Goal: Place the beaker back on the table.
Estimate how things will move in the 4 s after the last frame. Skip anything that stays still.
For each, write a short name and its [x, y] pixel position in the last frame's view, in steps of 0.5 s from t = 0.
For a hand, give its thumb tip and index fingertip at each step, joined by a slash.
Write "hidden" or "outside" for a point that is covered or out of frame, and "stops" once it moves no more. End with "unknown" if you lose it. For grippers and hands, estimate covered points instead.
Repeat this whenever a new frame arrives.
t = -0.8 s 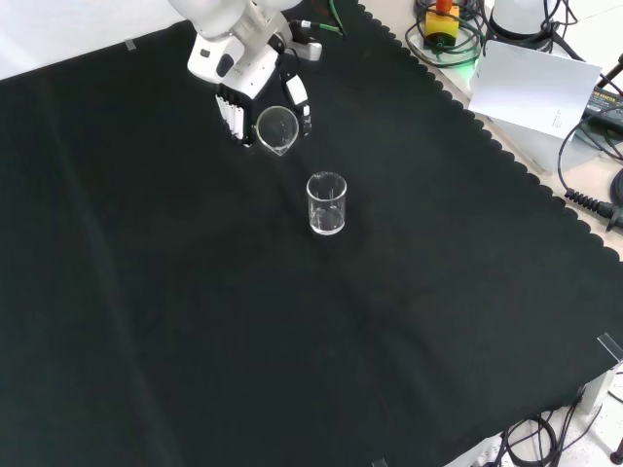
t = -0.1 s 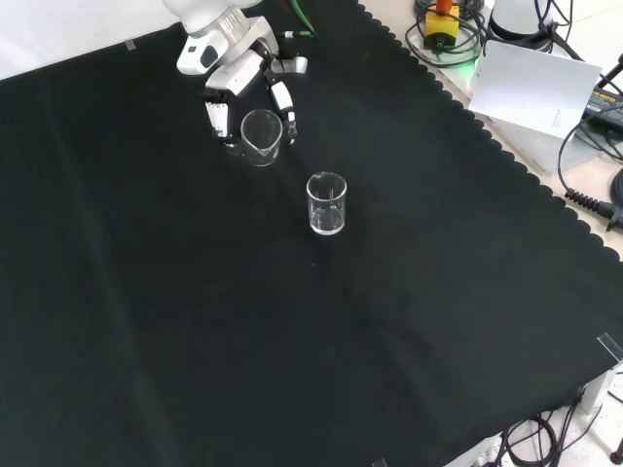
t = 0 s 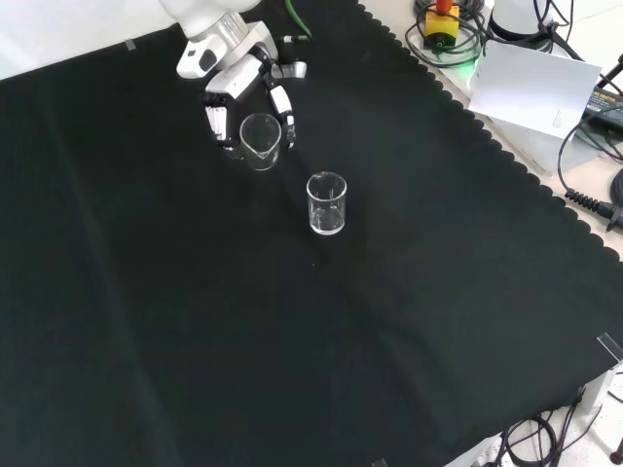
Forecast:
clear glass beaker with spout: [260, 142] [257, 153] [254, 163] [253, 171] [253, 174] [253, 177] [252, 180] [249, 181] [246, 182]
white robot hand: [290, 145]/[235, 155] [286, 154]/[232, 164] [282, 163]/[230, 174] [280, 172]/[229, 181] [280, 176]/[229, 184] [280, 179]/[229, 186] [279, 180]/[228, 187] [275, 179]/[224, 187] [273, 178]/[222, 186]

